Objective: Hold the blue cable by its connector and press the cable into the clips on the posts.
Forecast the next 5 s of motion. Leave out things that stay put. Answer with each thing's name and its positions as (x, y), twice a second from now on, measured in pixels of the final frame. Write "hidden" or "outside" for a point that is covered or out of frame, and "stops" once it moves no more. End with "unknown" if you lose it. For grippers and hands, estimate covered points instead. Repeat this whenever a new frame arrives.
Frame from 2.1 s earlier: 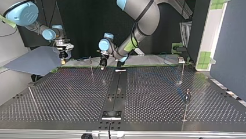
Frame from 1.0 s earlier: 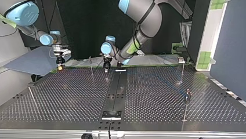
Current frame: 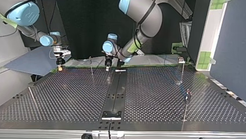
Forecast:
blue cable: (128, 69) (128, 65) (128, 63) stops
robot's left gripper: (108, 68) (105, 63) (99, 55) (94, 54) (92, 54) (92, 54) (92, 53) (94, 53) (92, 54) (93, 57) (103, 57)

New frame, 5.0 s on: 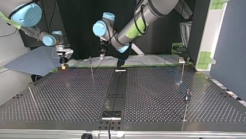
robot's left gripper: (103, 57) (108, 53) (113, 55) (120, 54) (124, 51) (126, 48) (132, 45) (137, 40) (142, 35) (143, 34) (142, 33)
robot's right gripper: (66, 67) (65, 67) (65, 67) (65, 66) (65, 66) (66, 66) (66, 65) (64, 69) (64, 72) (59, 71) (62, 68)

